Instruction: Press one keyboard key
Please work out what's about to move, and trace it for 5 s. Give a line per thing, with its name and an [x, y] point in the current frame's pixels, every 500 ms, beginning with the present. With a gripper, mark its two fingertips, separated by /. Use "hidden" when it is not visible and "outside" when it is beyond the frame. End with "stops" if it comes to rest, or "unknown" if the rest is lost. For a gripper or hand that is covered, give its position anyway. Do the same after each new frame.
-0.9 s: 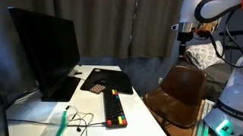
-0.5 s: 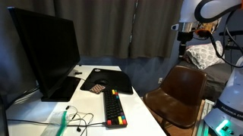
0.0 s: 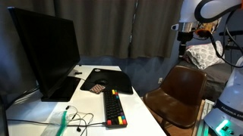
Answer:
gripper: [180, 55]/[180, 60] [177, 53]/[176, 58] [157, 43]/[158, 47] [140, 39]/[142, 44] [138, 40]/[141, 45] [124, 55]/[127, 61] [116, 78]/[117, 82] [114, 88]/[114, 89] [114, 90]/[114, 90] [112, 94]/[112, 94] [109, 98]/[109, 98]

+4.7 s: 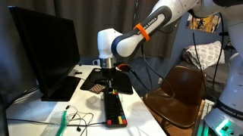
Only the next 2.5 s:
gripper: [111, 95]/[111, 95] [109, 99]/[109, 99] [108, 100]/[108, 100] [107, 98]/[107, 98] [106, 86]/[106, 88] [110, 75]/[110, 82]

